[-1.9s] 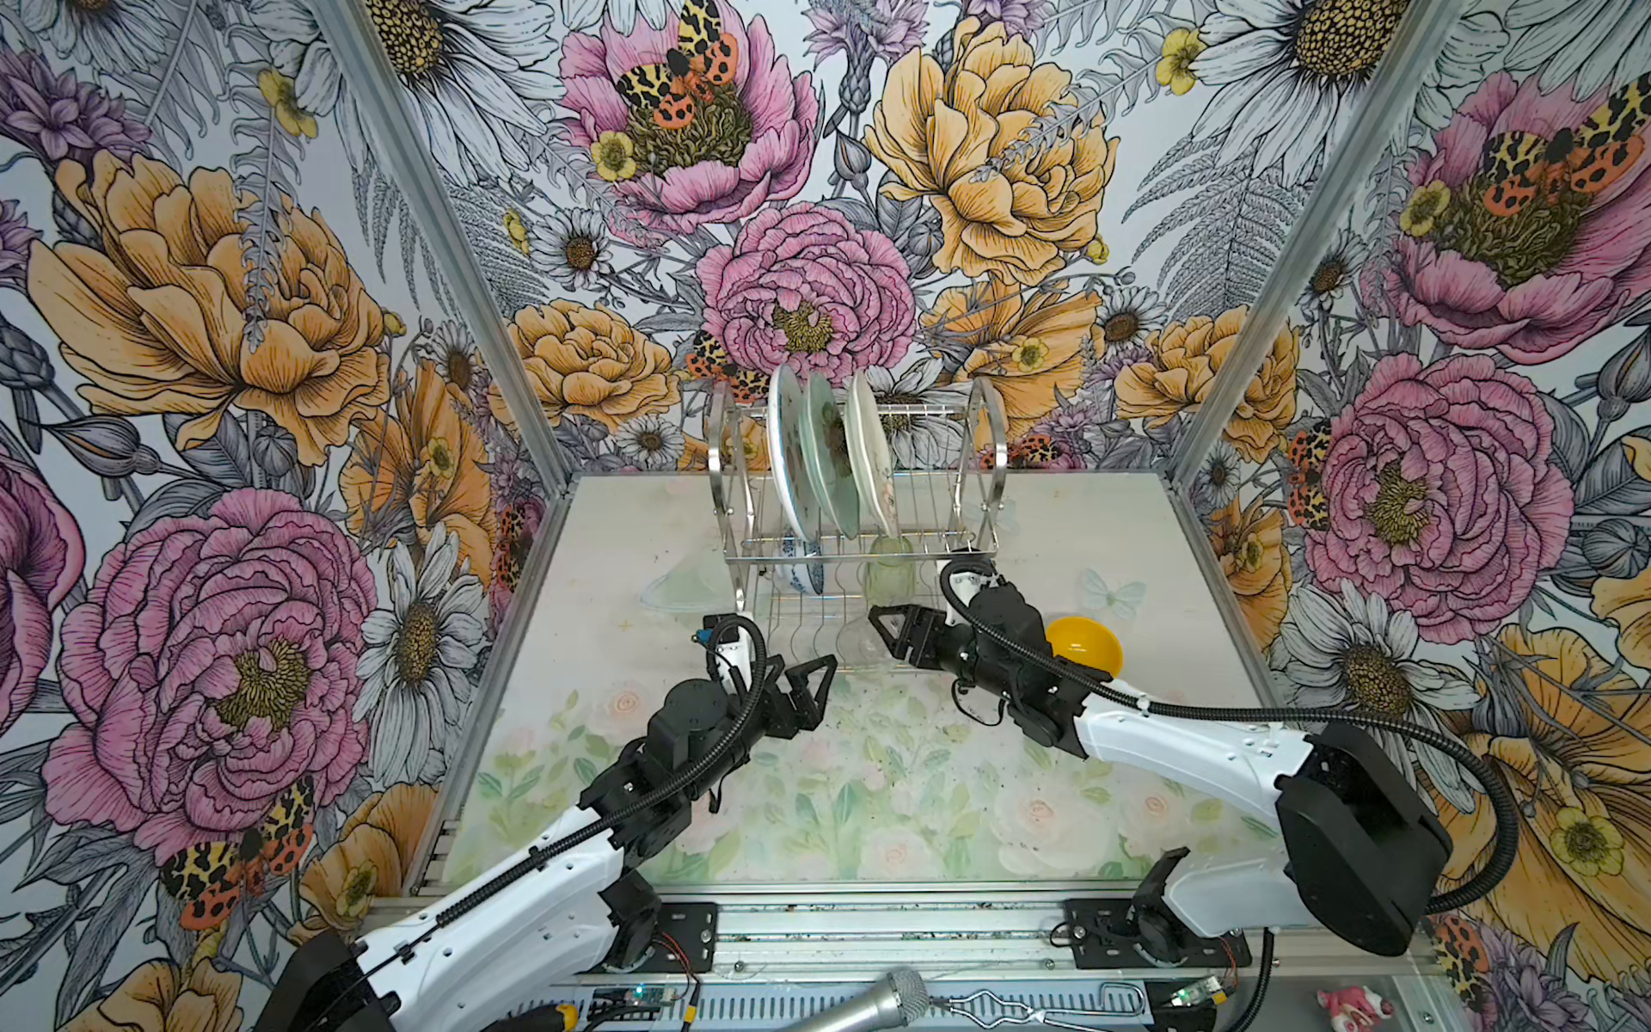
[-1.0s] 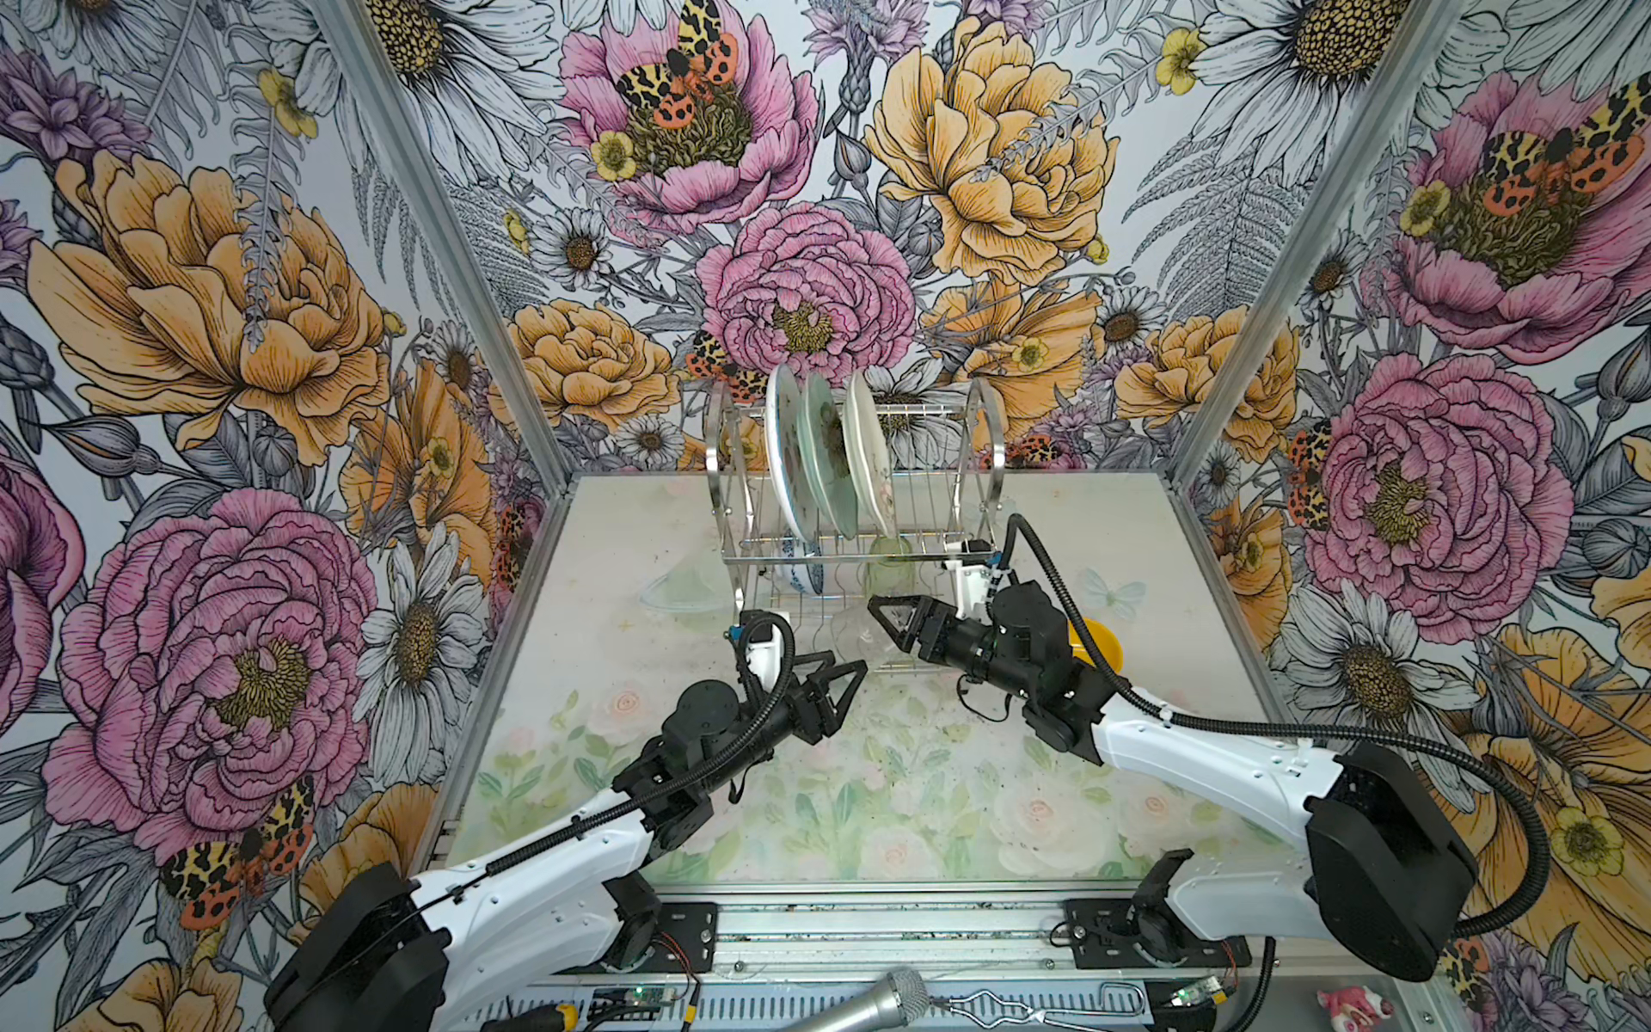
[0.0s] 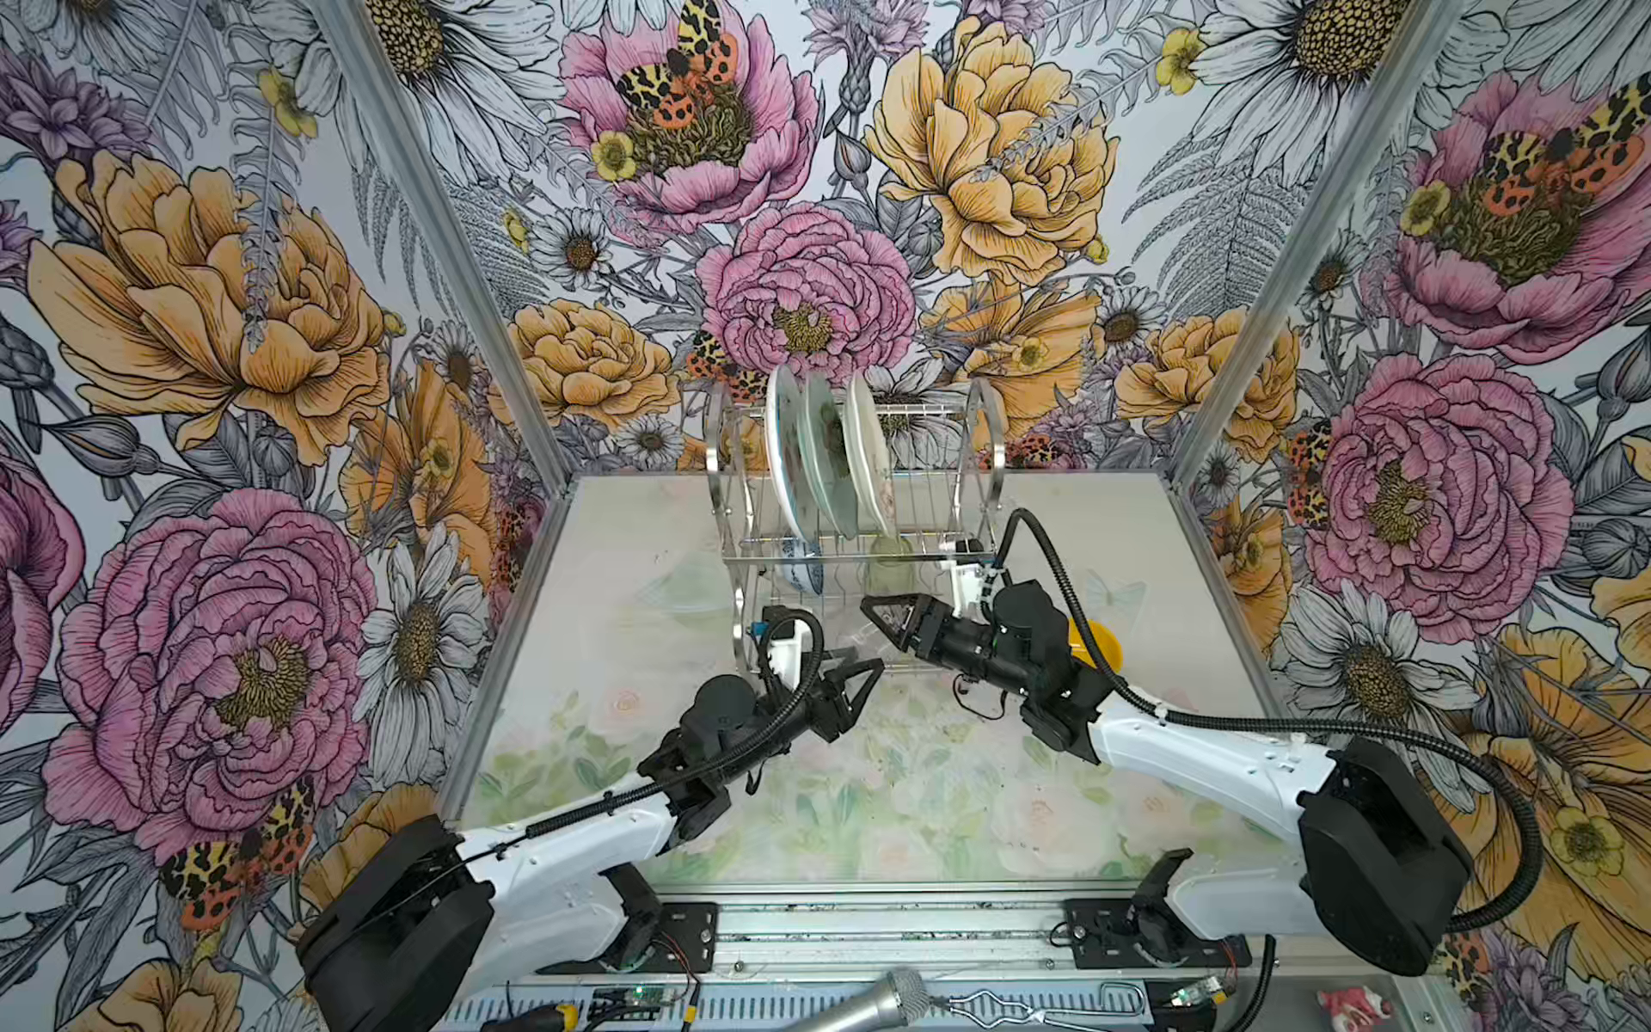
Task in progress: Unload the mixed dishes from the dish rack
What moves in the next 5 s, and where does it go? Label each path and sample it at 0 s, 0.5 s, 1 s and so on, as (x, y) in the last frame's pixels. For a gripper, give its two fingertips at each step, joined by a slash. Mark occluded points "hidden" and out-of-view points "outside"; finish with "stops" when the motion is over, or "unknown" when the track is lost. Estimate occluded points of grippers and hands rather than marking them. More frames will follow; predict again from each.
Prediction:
clear glass cup: (854, 632) (854, 635) (854, 635) (850, 639) (831, 649) (799, 659) (752, 673) (706, 692) hidden hidden hidden
robot's left gripper: (859, 653)/(883, 665) (864, 653)/(883, 663) (874, 656)/(882, 661) (875, 663)/(878, 665) (855, 673)/(858, 674) (815, 671)/(819, 672) (772, 676)/(776, 676) (724, 695)/(729, 695) (678, 698)/(683, 697) (653, 695)/(658, 693) (656, 660)/(661, 658)
robot's right gripper: (864, 604)/(885, 614) (865, 606)/(883, 618) (863, 606)/(880, 619) (863, 614)/(886, 631) (876, 617)/(906, 626) (891, 650)/(934, 644) (913, 656)/(955, 638) (912, 671)/(955, 649) (901, 666)/(946, 640) (904, 663)/(951, 637) (914, 658)/(962, 634)

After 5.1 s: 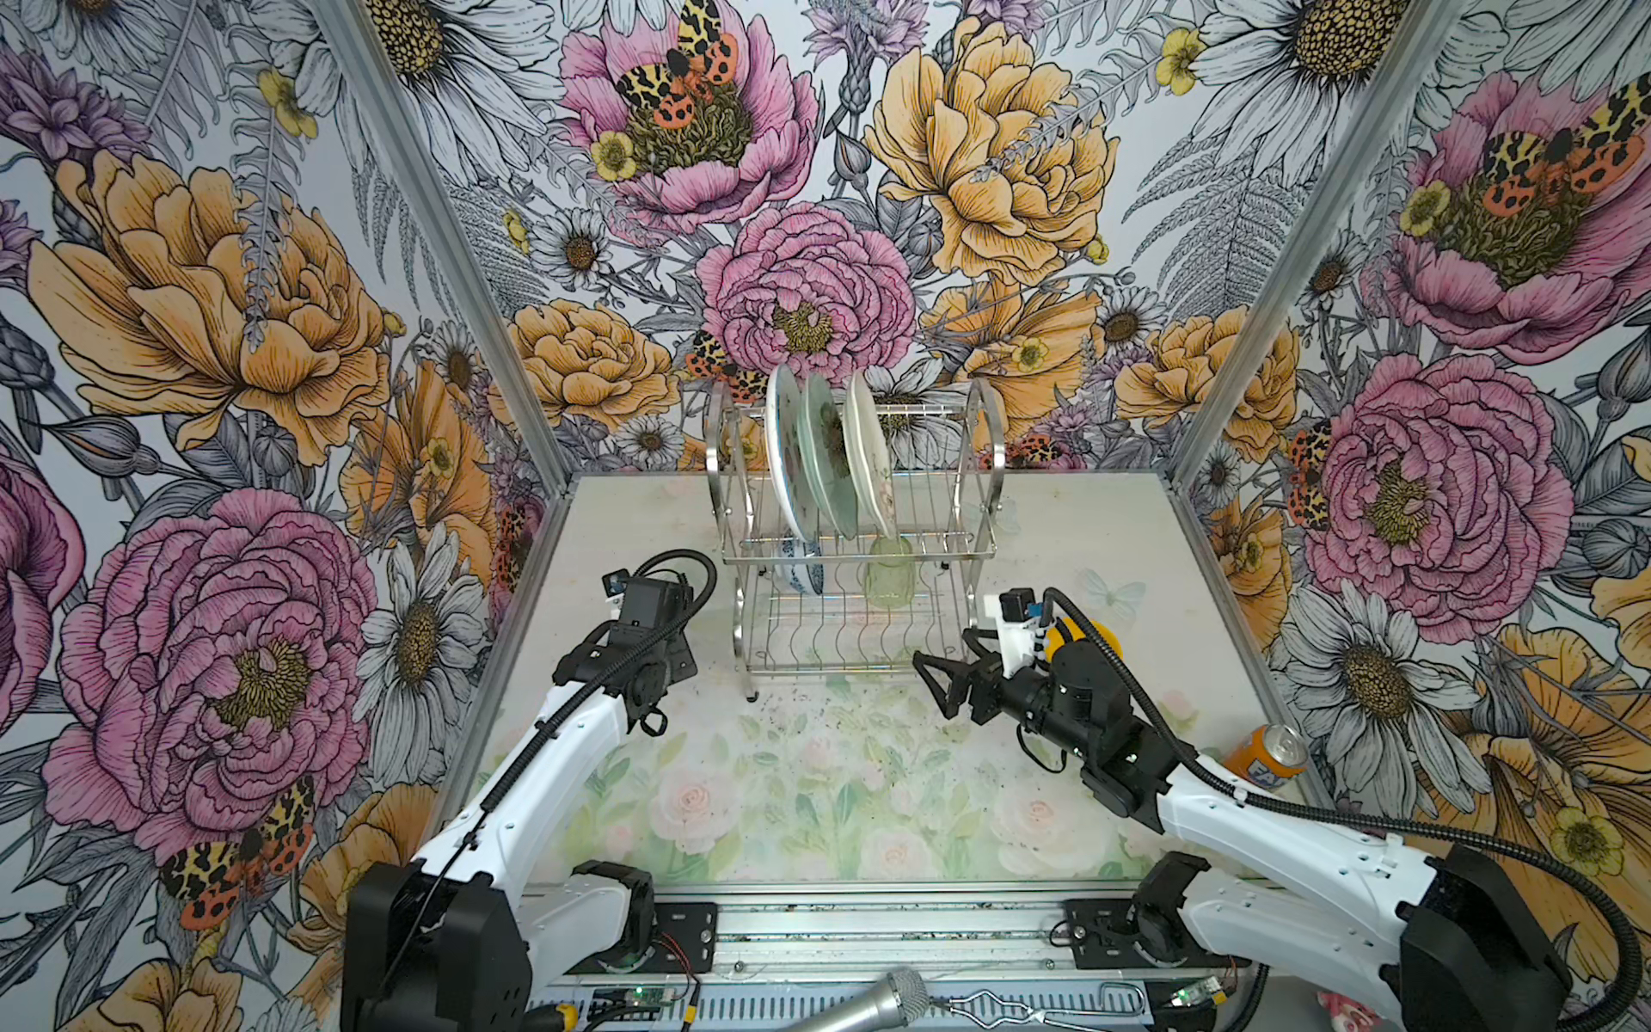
robot's left gripper: (650, 657)/(655, 655) (655, 637)/(659, 635) (656, 602)/(660, 600) (654, 593)/(660, 591) (629, 592)/(679, 575) (616, 603)/(677, 573) (645, 637)/(701, 602) (660, 664)/(714, 630) (669, 664)/(722, 632) stops
robot's right gripper: (916, 658)/(964, 635) (920, 655)/(968, 634) (921, 655)/(969, 635) (921, 657)/(966, 635) (918, 662)/(962, 637) (917, 661)/(961, 637) (917, 651)/(964, 636) (889, 651)/(936, 640) (886, 640)/(938, 633) (875, 630)/(927, 621) (871, 616)/(926, 610)

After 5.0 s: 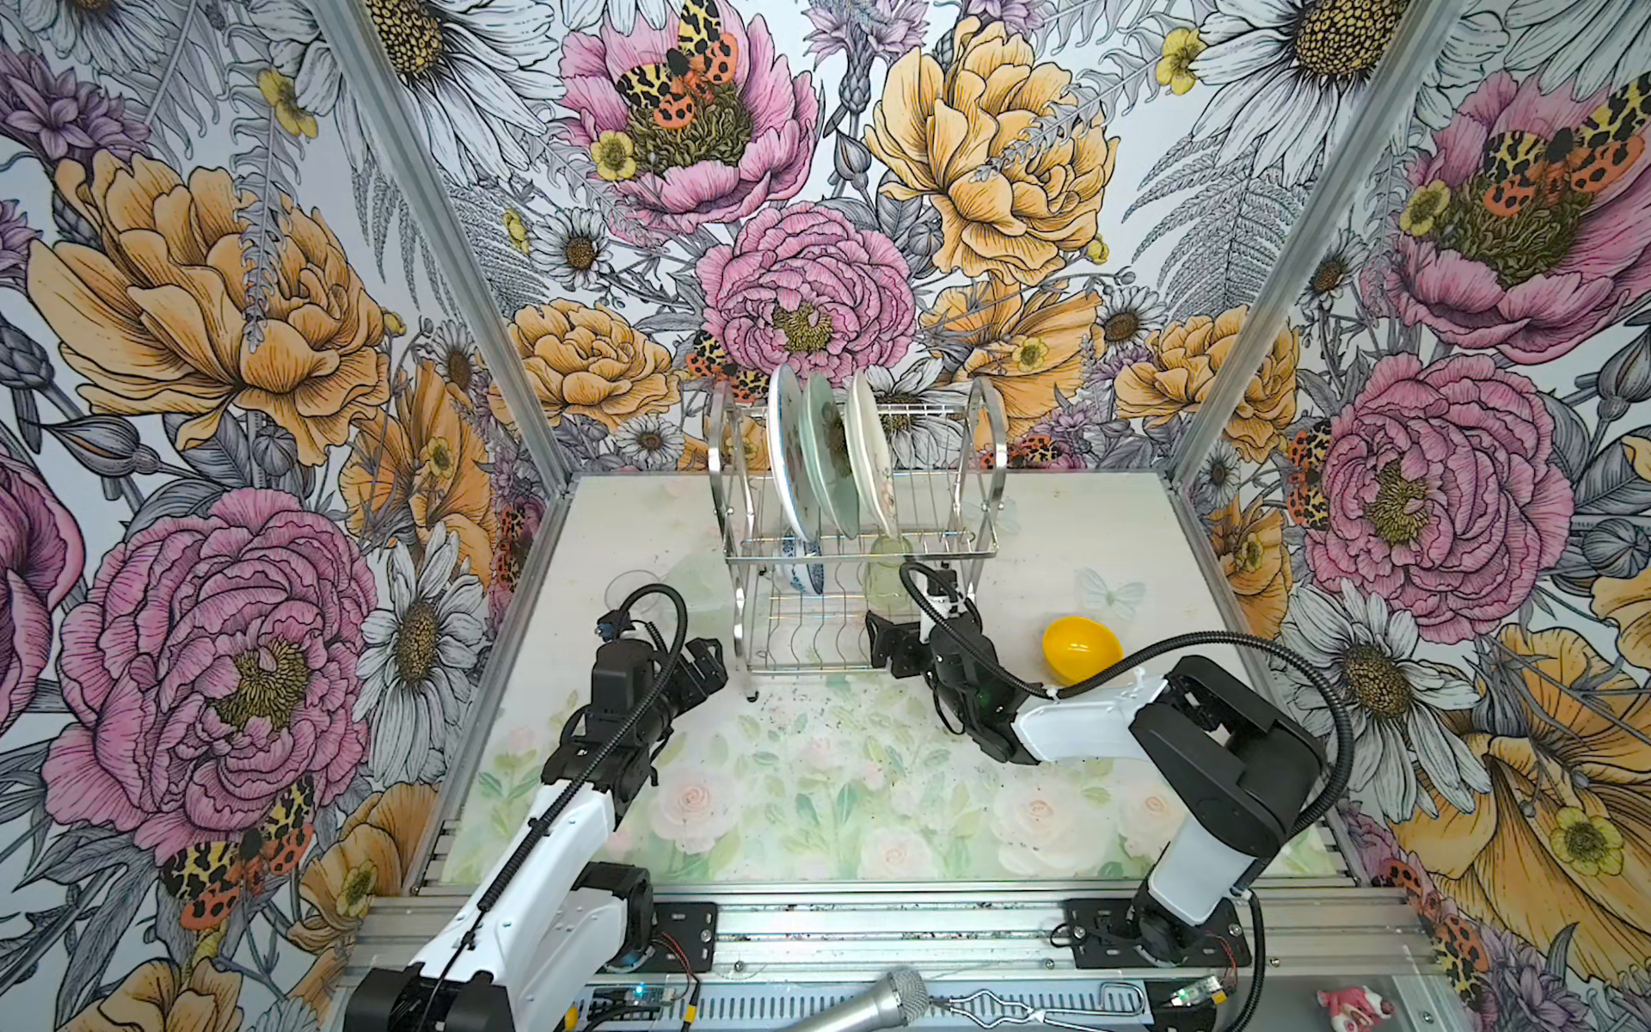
robot's right gripper: (871, 616)/(926, 610) (874, 604)/(930, 600) (874, 592)/(931, 589) (869, 590)/(926, 586) (863, 578)/(920, 574) (867, 559)/(924, 557) (861, 557)/(917, 554) (863, 554)/(910, 551) (864, 551)/(908, 549) (864, 565)/(907, 562) (863, 582)/(907, 577)

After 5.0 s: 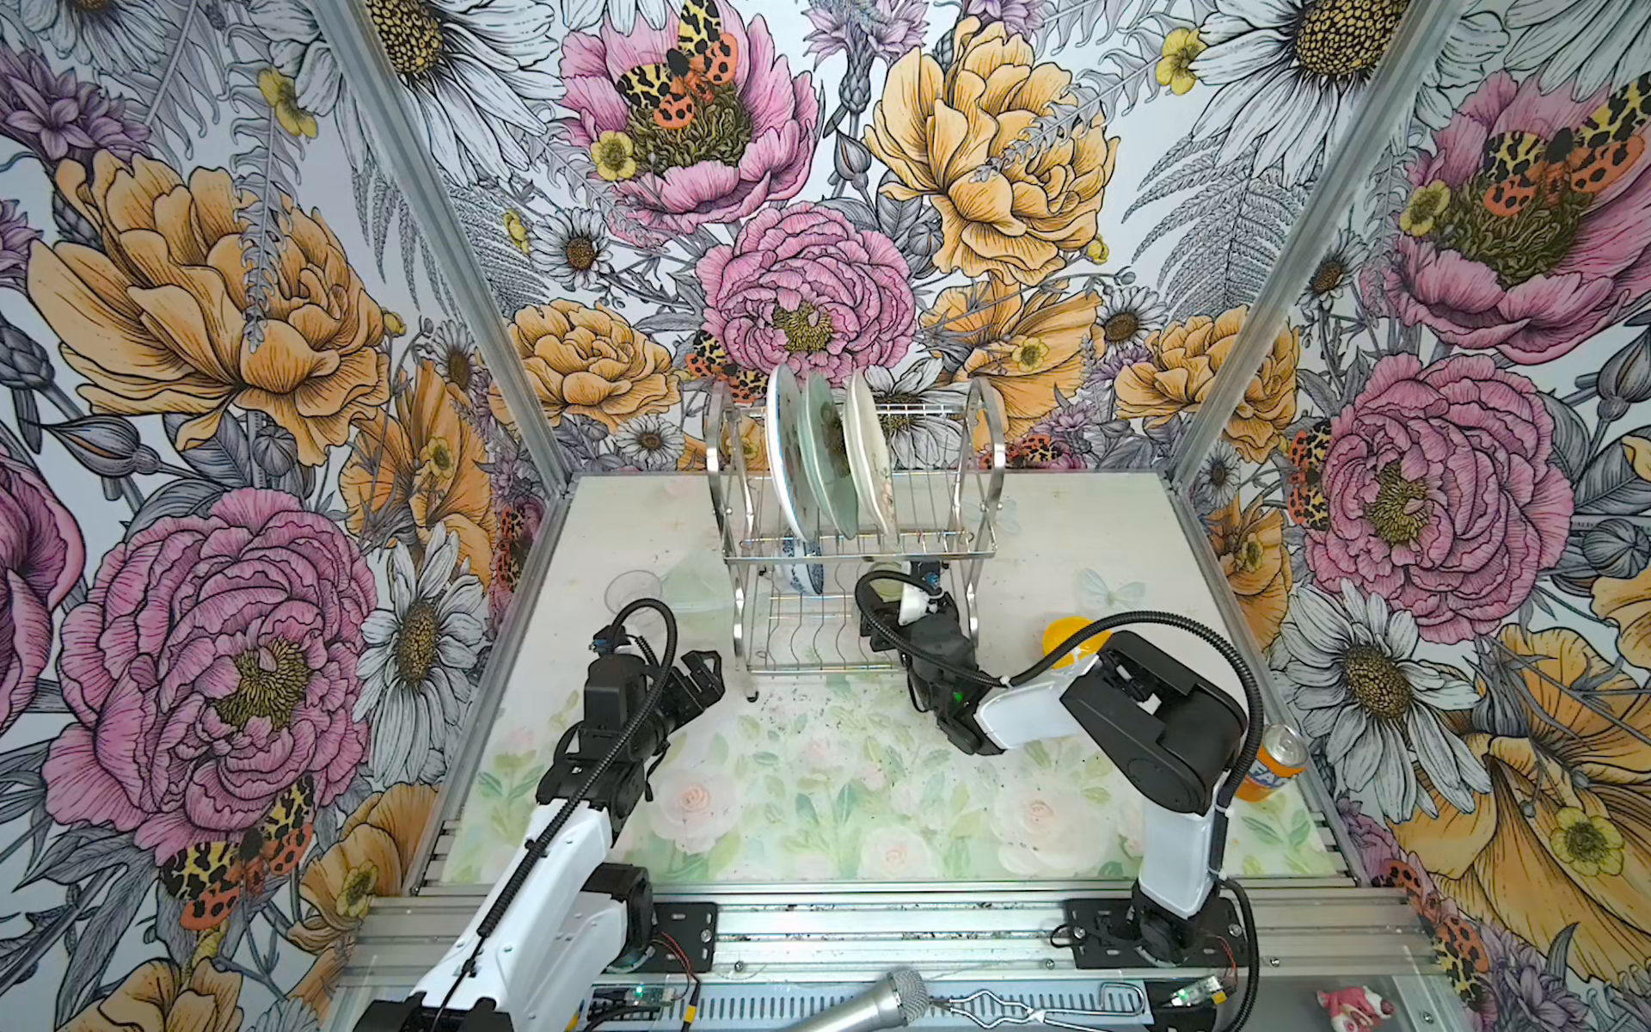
green translucent cup: (882, 591) (885, 599) (890, 606) (888, 611) (885, 615) (878, 617) (871, 620) (866, 622) (863, 621) stops
robot's left gripper: (667, 689)/(717, 657) (662, 687)/(712, 654) (663, 681)/(703, 646) (692, 689)/(732, 659) (722, 695)/(761, 670) (776, 674)/(804, 661) (805, 654)/(831, 647) (824, 645)/(848, 640) (842, 635)/(861, 631) (851, 630)/(864, 627) (858, 628)/(865, 626)

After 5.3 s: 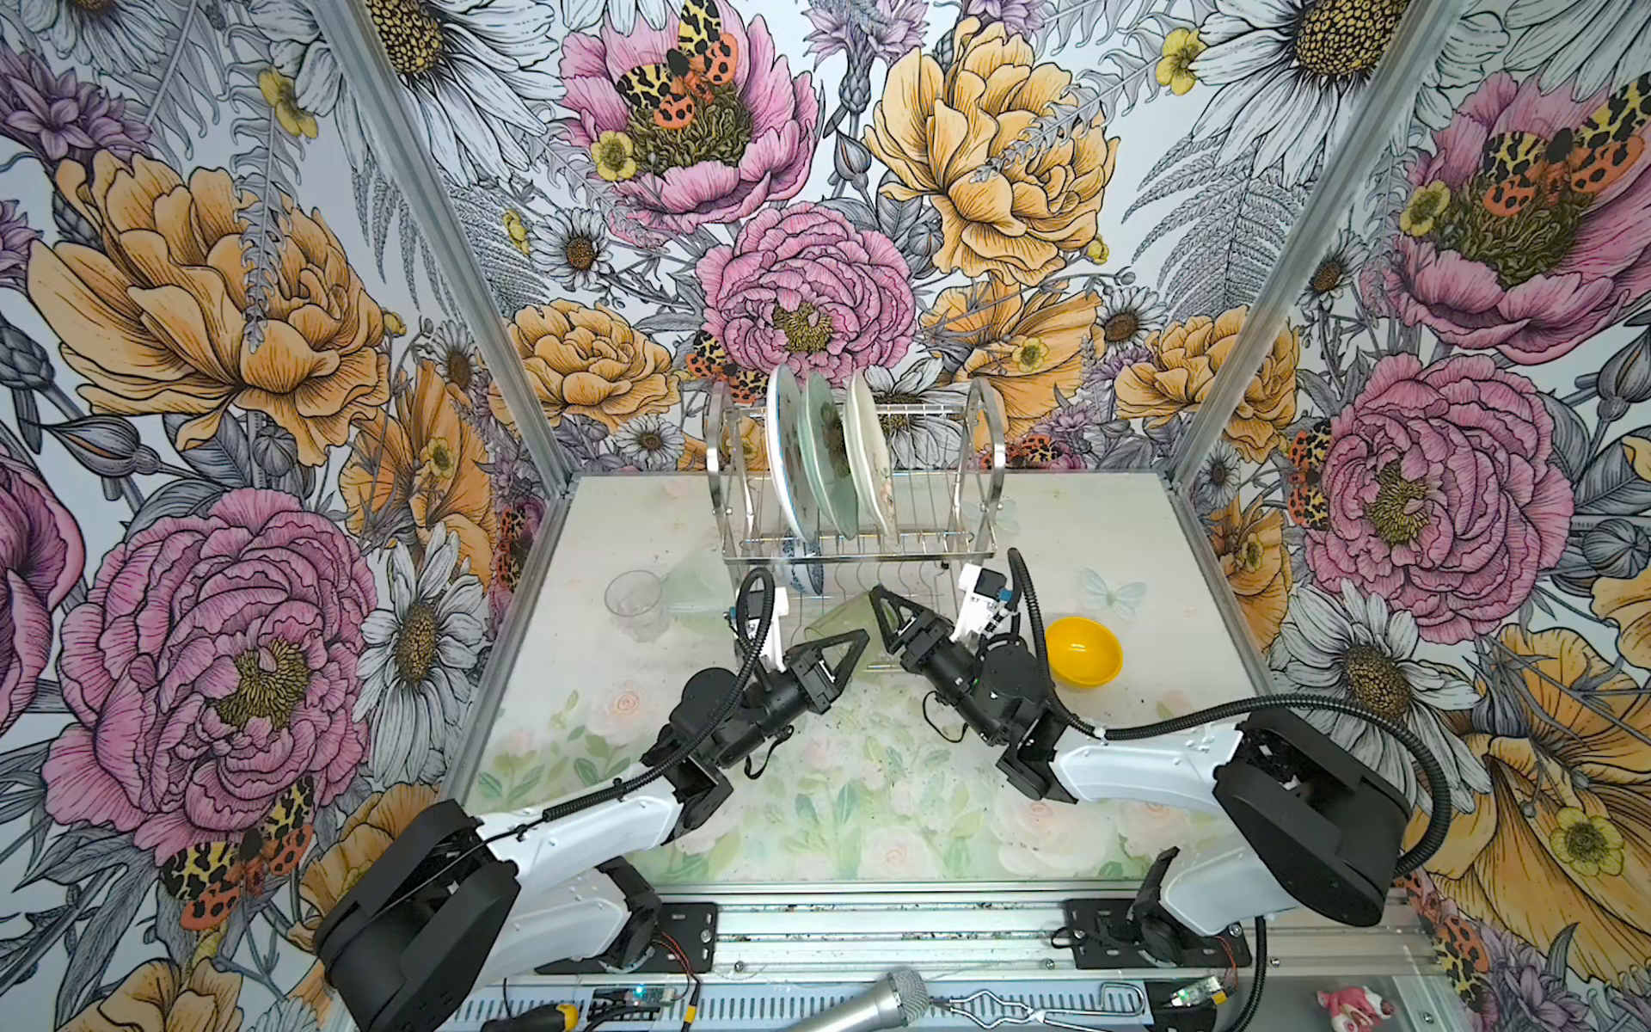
green translucent cup: (849, 630) (836, 645) (823, 661) (798, 675) (754, 684) (711, 690) hidden hidden hidden (692, 608) (697, 591)
robot's left gripper: (864, 636)/(868, 636) (854, 652)/(856, 653) (843, 667)/(845, 667) (814, 676)/(816, 675) (766, 688)/(769, 687) (724, 697)/(727, 696) (676, 672)/(679, 670) (696, 636)/(699, 635) (696, 617)/(699, 616) (709, 596)/(712, 595) (714, 577)/(717, 575)
robot's right gripper: (875, 591)/(892, 600) (880, 613)/(911, 620) (872, 637)/(918, 636) (884, 657)/(936, 644) (901, 665)/(956, 645) (923, 671)/(979, 645) (936, 678)/(992, 649) (952, 678)/(1007, 650) stops

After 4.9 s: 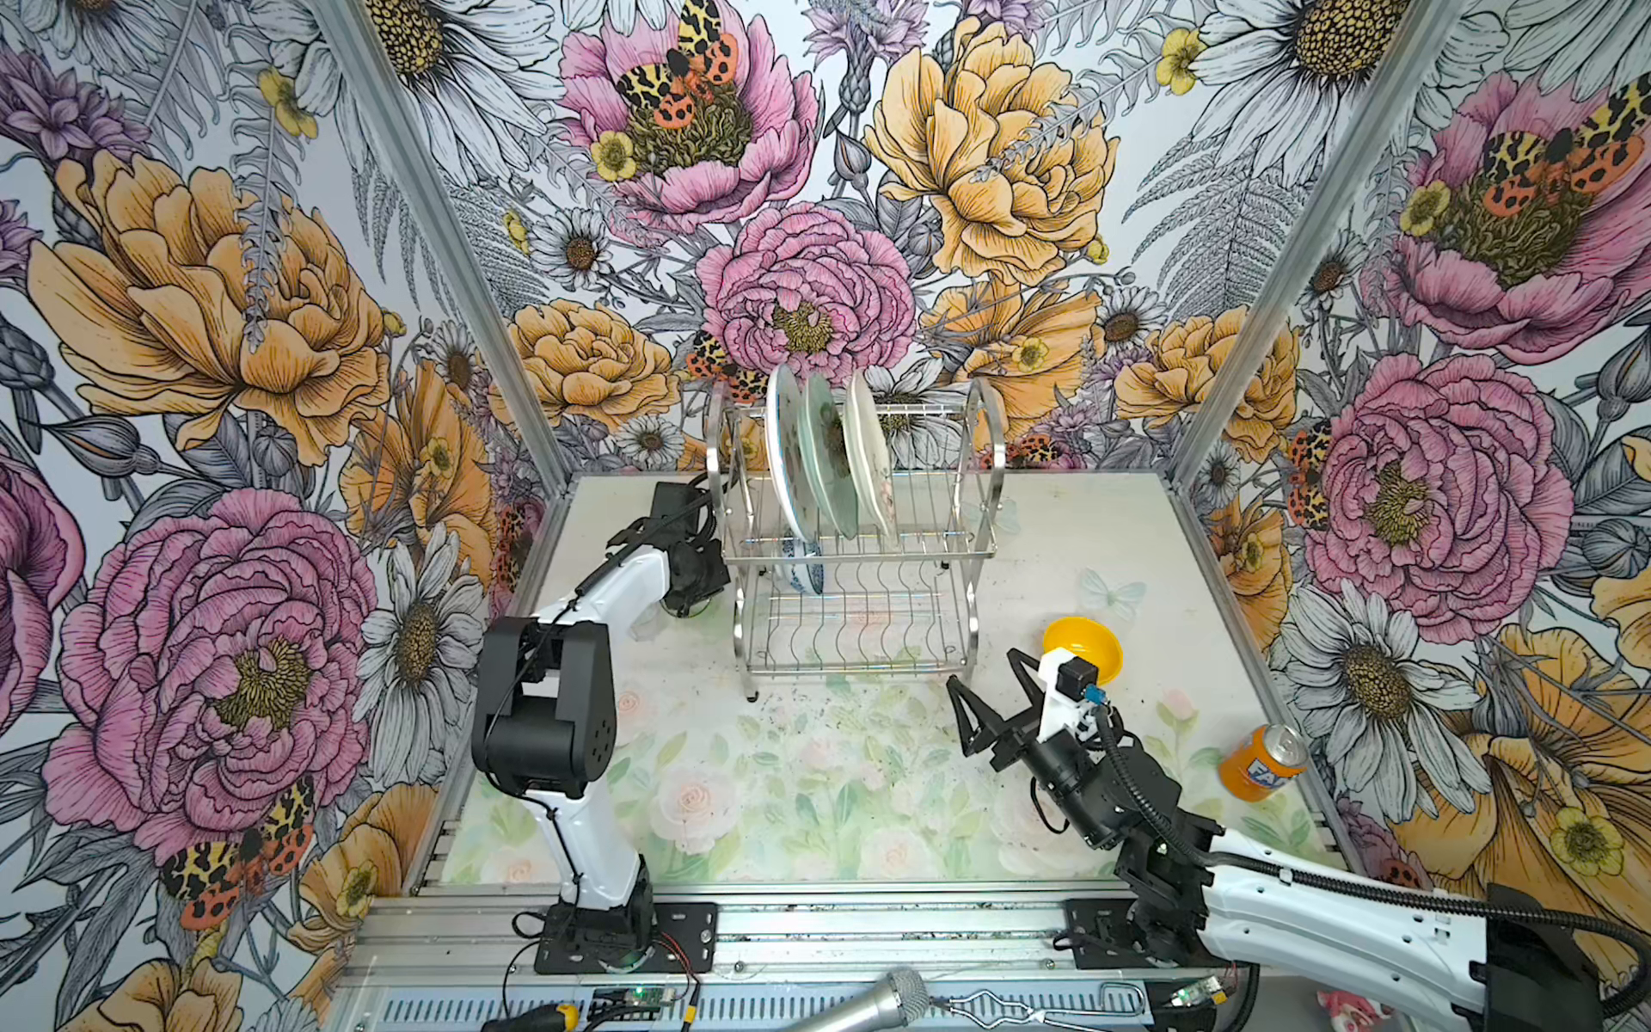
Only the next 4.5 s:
robot's left gripper: (715, 582)/(718, 580) (705, 568)/(723, 560) (686, 569)/(733, 550) (672, 557)/(728, 533) (657, 556)/(714, 529) (643, 593)/(698, 558) (665, 642)/(718, 617) (664, 644)/(715, 635) (697, 649)/(740, 640) (724, 656)/(764, 646)
robot's right gripper: (951, 681)/(1009, 654) (952, 680)/(1012, 655) (949, 679)/(1009, 654) (947, 680)/(1007, 656) (928, 686)/(987, 660) (882, 691)/(933, 658) (838, 677)/(877, 644) (830, 644)/(858, 625) (827, 617)/(850, 601) (809, 605)/(827, 591)

